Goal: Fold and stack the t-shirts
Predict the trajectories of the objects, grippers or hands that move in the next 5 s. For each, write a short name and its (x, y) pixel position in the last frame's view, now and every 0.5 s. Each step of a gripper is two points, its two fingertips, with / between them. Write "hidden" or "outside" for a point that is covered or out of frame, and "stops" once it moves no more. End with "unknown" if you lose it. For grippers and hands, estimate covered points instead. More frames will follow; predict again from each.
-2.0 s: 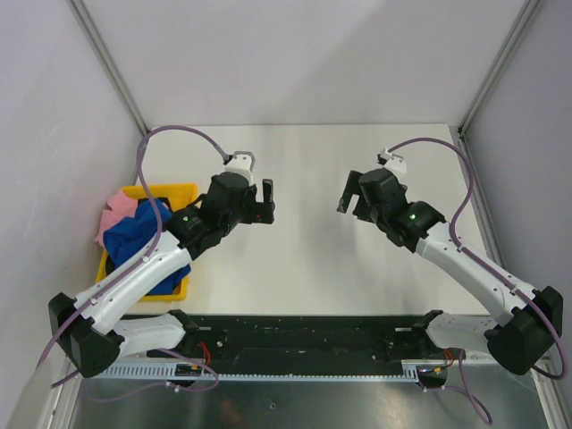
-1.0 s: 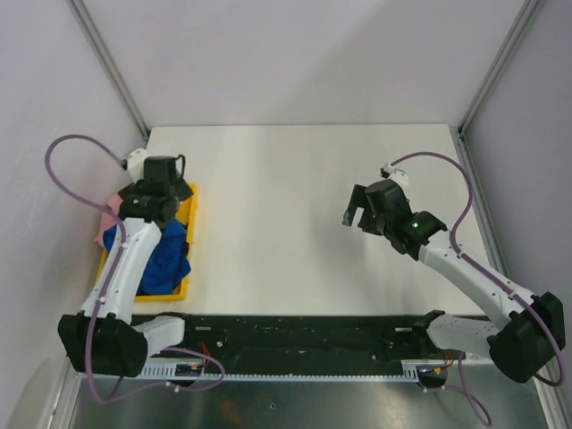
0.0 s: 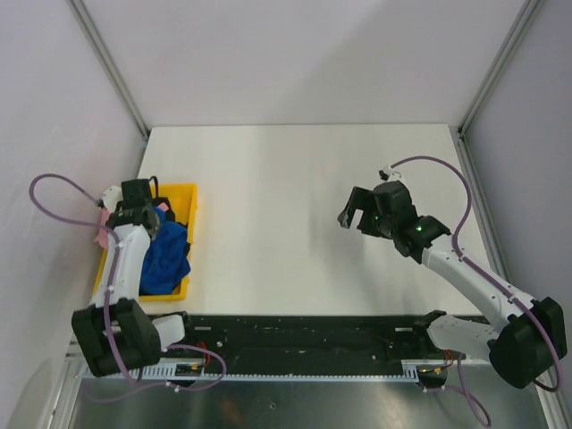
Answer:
blue t-shirt: (149, 250) (170, 219) (217, 185) (299, 214) (298, 211) (298, 211) (299, 212) (303, 209) (307, 206) (309, 204) (315, 205)
robot's left gripper: (143, 238)/(143, 238) (130, 184)/(130, 184) (212, 132)/(212, 132) (298, 184)/(328, 188) (246, 199)/(274, 198) (227, 229)/(249, 225) (226, 233)/(249, 228) (231, 243)/(251, 238) (235, 247)/(254, 242) stops
robot's right gripper: (341, 217)/(368, 225) (343, 213)/(371, 221) (358, 205)/(386, 215) (371, 210)/(399, 222) (331, 237)/(359, 240) (305, 240)/(327, 243) (313, 239)/(324, 242) (360, 221)/(360, 221) (360, 217)/(373, 223) (349, 234)/(360, 239) (365, 230)/(365, 230)

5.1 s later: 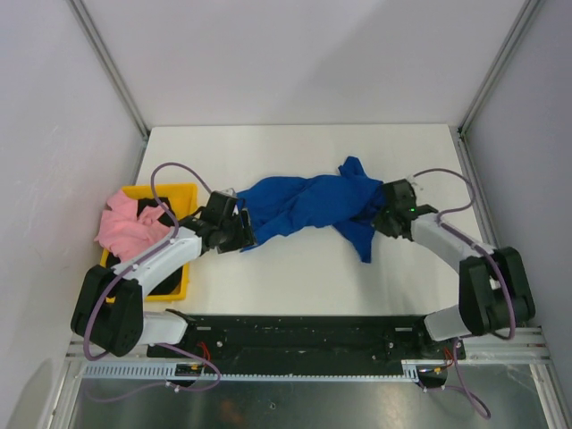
blue t-shirt: (316, 205) (329, 212) (338, 218) (338, 218) (338, 218) (339, 216) (339, 205) (330, 201) (327, 197) (329, 121) (331, 165)
robot's left gripper: (238, 247)/(256, 242) (239, 248)/(257, 243) (240, 251)/(257, 246) (247, 257)/(259, 253) (244, 260)/(255, 256) (250, 255)/(250, 255) (218, 185)/(218, 185) (183, 176)/(183, 176) (196, 125)/(196, 125) (193, 20)/(193, 20) (200, 134)/(200, 134)
robot's right gripper: (377, 227)/(377, 227) (418, 225)/(418, 225) (441, 228)/(441, 228) (439, 230)/(439, 230) (436, 229)/(436, 229) (435, 227)/(435, 227) (434, 213)/(434, 213) (468, 182)/(468, 182) (470, 133)/(470, 133) (487, 30)/(487, 30) (449, 144)/(449, 144)

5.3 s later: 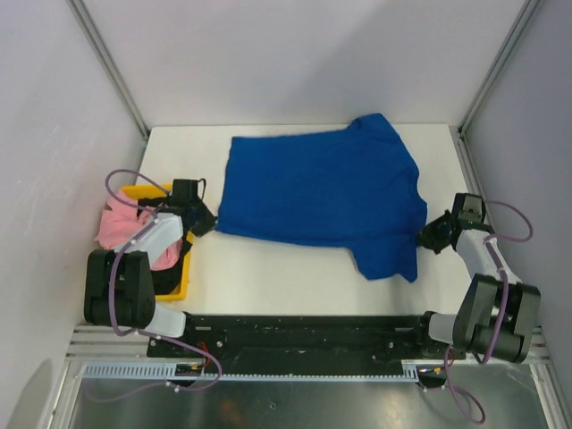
blue t-shirt: (333, 195) (329, 204) (327, 206) stops
robot's left gripper: (214, 225)/(214, 225) (216, 227)/(216, 227) (209, 233)/(215, 228) (206, 246)/(213, 240) (206, 253)/(212, 247) (206, 258)/(211, 252) (208, 260)/(213, 255) (210, 262)/(215, 258) (209, 261)/(209, 261) (207, 261)/(207, 261) (209, 237)/(209, 237)
robot's right gripper: (415, 238)/(415, 238) (412, 238)/(423, 254) (408, 265)/(419, 281) (404, 275)/(414, 288) (402, 283)/(412, 296) (404, 289)/(404, 289) (399, 295)/(399, 295) (399, 290)/(399, 290) (400, 281)/(400, 281) (403, 282)/(403, 282) (397, 250)/(397, 250)

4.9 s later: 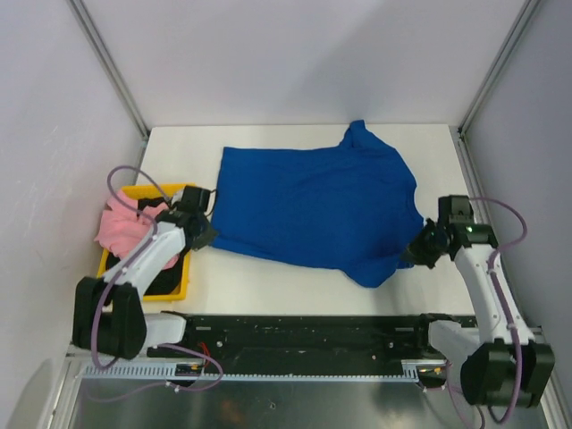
blue t-shirt: (324, 206) (322, 197) (322, 192) stops
robot's left gripper: (208, 242)/(208, 242) (218, 217)/(218, 217) (217, 213)/(217, 213) (216, 210)/(216, 210) (209, 209)/(222, 202) (213, 210)/(214, 210) (216, 228)/(216, 228) (215, 227)/(216, 227) (217, 199)/(222, 196) (220, 204)/(226, 200) (220, 203)/(225, 200)
robot's right gripper: (400, 257)/(400, 257) (392, 216)/(392, 216) (403, 200)/(403, 200) (408, 202)/(408, 202) (407, 202)/(407, 202) (402, 200)/(402, 200) (398, 184)/(398, 184) (395, 185)/(405, 192) (378, 203)/(389, 209) (377, 209)/(388, 215) (377, 212)/(387, 217)

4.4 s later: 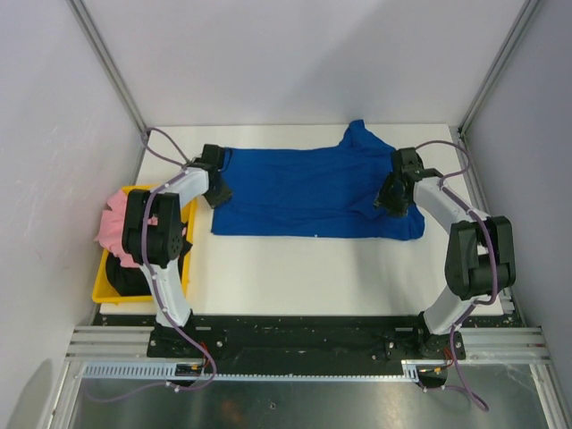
robot's left gripper: (220, 205)/(226, 202) (220, 203)/(226, 200) (221, 201)/(221, 201) (219, 200)/(220, 199) (217, 201)/(217, 201) (206, 204)/(222, 194) (204, 214)/(220, 204) (206, 221)/(222, 211) (207, 230)/(223, 220) stops
robot's right gripper: (377, 209)/(388, 214) (377, 212)/(387, 217) (377, 213)/(387, 218) (377, 213)/(387, 218) (380, 219)/(390, 225) (382, 223)/(392, 229) (368, 223)/(378, 227) (372, 221)/(383, 224) (386, 230)/(397, 235) (374, 218)/(384, 222) (366, 211)/(376, 214)

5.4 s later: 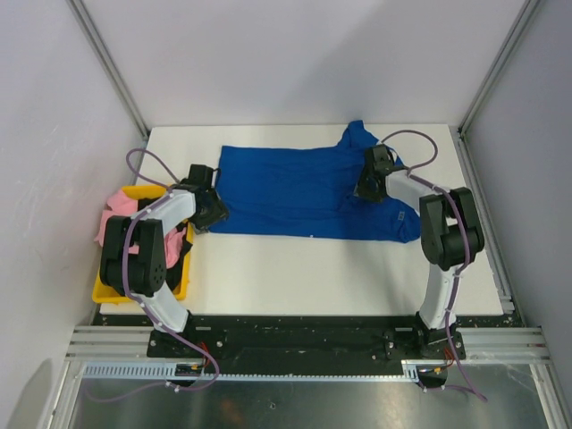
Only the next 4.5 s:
robot's left gripper: (207, 230)/(224, 220) (208, 230)/(224, 220) (206, 227)/(223, 217) (206, 227)/(223, 217) (206, 227)/(223, 216) (204, 233)/(220, 222) (204, 235)/(217, 226) (203, 234)/(213, 227) stops
robot's right gripper: (358, 196)/(368, 199) (350, 186)/(360, 189) (342, 181)/(352, 186) (354, 178)/(359, 180) (350, 192)/(353, 193) (341, 188)/(351, 191) (375, 182)/(385, 188) (401, 229)/(410, 237) (403, 236)/(412, 245) (407, 240)/(416, 249)

